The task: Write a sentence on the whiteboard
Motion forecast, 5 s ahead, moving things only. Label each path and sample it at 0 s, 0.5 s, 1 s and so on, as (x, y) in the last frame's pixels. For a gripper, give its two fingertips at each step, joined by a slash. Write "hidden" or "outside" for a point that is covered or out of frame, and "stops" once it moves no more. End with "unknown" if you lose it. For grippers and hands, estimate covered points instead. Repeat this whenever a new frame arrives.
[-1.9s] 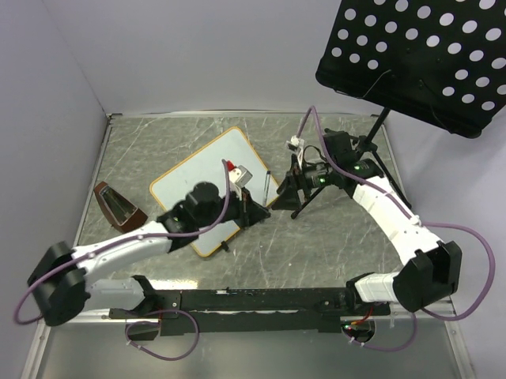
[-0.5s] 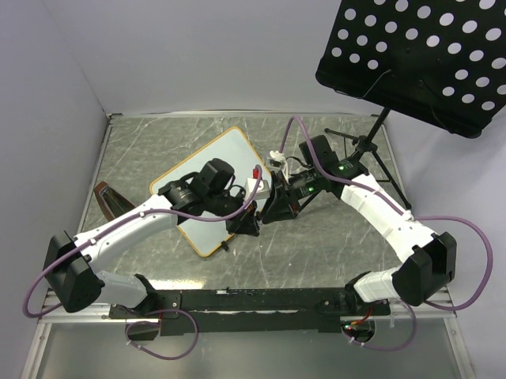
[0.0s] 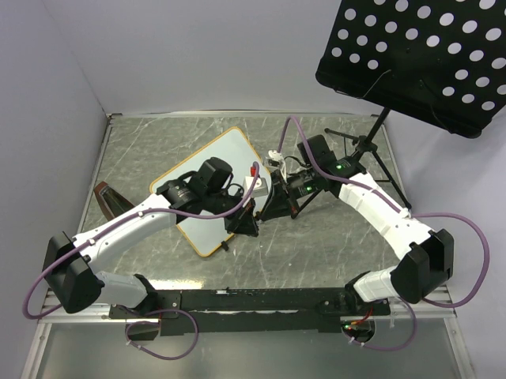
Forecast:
white marker pen: (274, 205) (285, 190) (292, 191) (299, 189) (300, 190) (300, 192) stops
blue marker cap: (258, 218) hidden hidden hidden hidden hidden (268, 257) stops
robot's left gripper: (257, 231)/(258, 232) (248, 232)/(248, 233) (249, 253)/(249, 254) (273, 257)/(274, 258) (268, 246)/(275, 249) (262, 232)/(279, 240) (217, 205)/(240, 211) (191, 191)/(216, 192) (167, 161)/(194, 161) (136, 164)/(158, 159) (132, 181)/(152, 173)
robot's right gripper: (260, 218)/(260, 217) (271, 196)/(271, 195) (286, 193)/(287, 192) (295, 188)/(296, 186) (295, 189)/(296, 188) (297, 190)/(297, 189) (297, 193)/(298, 191) stops

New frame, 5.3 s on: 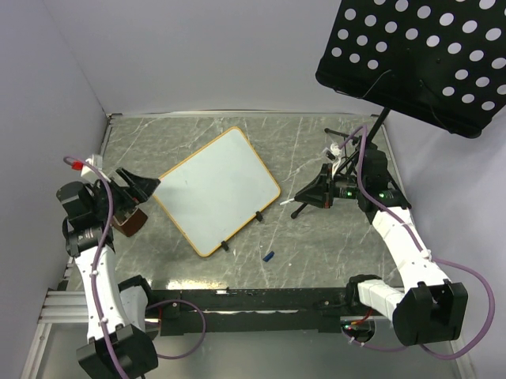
white marker pen: (300, 197) (299, 197) (291, 194) (278, 189) (261, 189) (244, 189) (236, 195) (236, 205) (236, 215) (232, 218) (226, 217)
robot's left gripper: (139, 187)/(157, 179) (147, 195)/(161, 188) (150, 192)/(164, 187) (150, 191)/(164, 186) (151, 193)/(165, 189) (153, 194)/(166, 189) (162, 197)/(173, 193) stops
robot's right gripper: (295, 196)/(296, 195) (294, 197)/(295, 196) (288, 199)/(288, 197) (272, 185)/(273, 183) (252, 186)/(253, 184) (233, 196)/(234, 193) (227, 191)/(227, 189) (251, 183)/(251, 181) (237, 214)/(237, 212) (221, 219)/(221, 217) (216, 222)/(216, 220)

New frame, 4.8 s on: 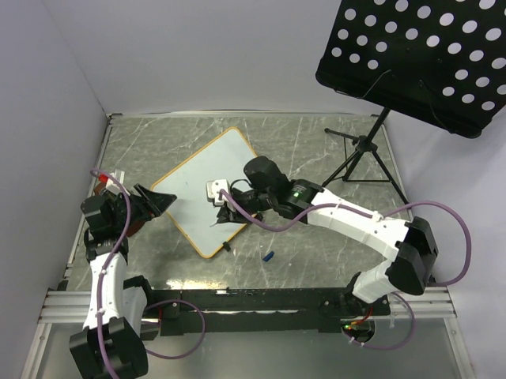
white marker pen: (228, 217) (224, 217) (221, 217) (218, 215) (208, 205) (200, 192) (198, 191) (198, 192) (198, 191) (199, 192) (200, 197)
robot's left gripper: (164, 199)/(175, 196) (165, 199)/(176, 196) (166, 199)/(175, 196) (169, 198)/(172, 197) (173, 194)/(174, 194) stops
robot's right gripper: (217, 221)/(217, 218) (214, 221)/(214, 218) (211, 221)/(211, 219) (208, 218)/(208, 216) (198, 208)/(198, 205) (189, 194)/(190, 192) (188, 194)/(189, 192) (188, 193)/(189, 191) (189, 189)/(190, 187) (190, 194)/(190, 191) (192, 200)/(193, 197)

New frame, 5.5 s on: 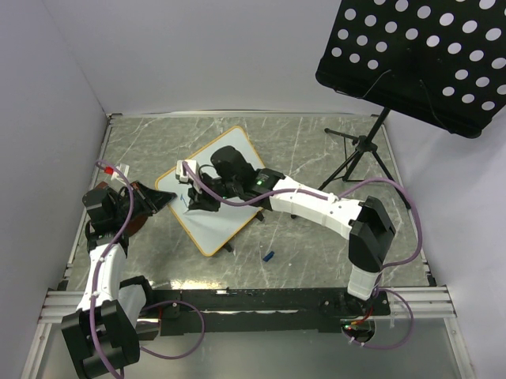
white marker pen: (200, 204) (202, 188) (204, 185) (202, 186) (202, 186) (201, 185) (202, 183) (204, 182) (207, 183) (206, 187) (202, 183)
robot's right gripper: (189, 207)/(190, 204) (194, 187)/(194, 185) (196, 189)/(196, 187) (194, 192)/(194, 190) (192, 190)/(193, 188) (193, 189)/(193, 187) (193, 187)/(194, 185) (196, 184)/(196, 182) (200, 186)/(201, 184) (197, 191)/(198, 189) (193, 188)/(194, 185)

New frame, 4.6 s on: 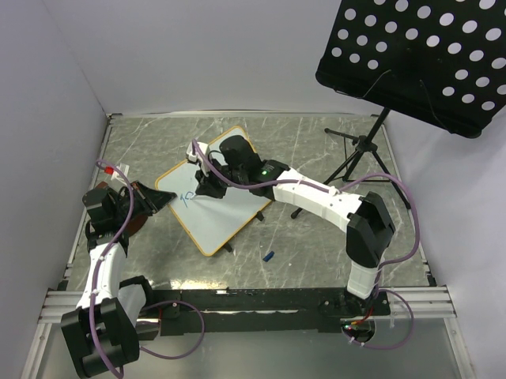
white marker pen: (206, 188) (202, 182) (206, 179) (208, 177) (208, 177) (208, 178) (209, 181) (209, 182) (211, 180) stops
robot's right gripper: (196, 192)/(197, 190) (192, 186)/(193, 184) (195, 183)/(196, 181) (199, 181)/(200, 179) (199, 181)/(200, 179) (199, 182)/(200, 180) (200, 186)/(200, 184) (201, 186)/(202, 184) (203, 184)/(204, 182) (203, 178)/(204, 176) (203, 179)/(204, 177)

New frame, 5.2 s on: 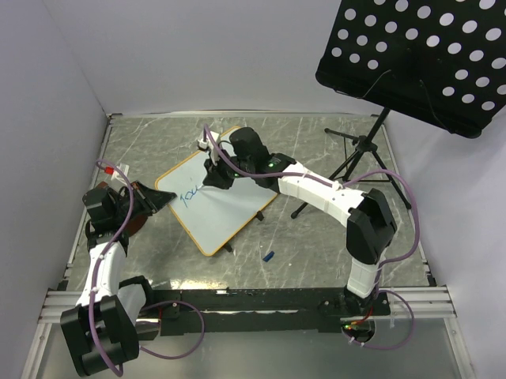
white marker pen: (213, 178) (217, 187) (215, 190) (221, 186) (225, 190) (226, 195) (225, 196) (225, 195) (225, 188) (223, 175) (222, 170)
robot's right gripper: (204, 182)/(205, 180) (208, 192)/(209, 190) (201, 188)/(201, 186) (210, 183)/(210, 181) (217, 194)/(218, 192) (217, 198)/(217, 196) (216, 199)/(217, 196) (217, 198)/(217, 196) (218, 191)/(218, 189) (214, 176)/(215, 174) (212, 170)/(213, 168)

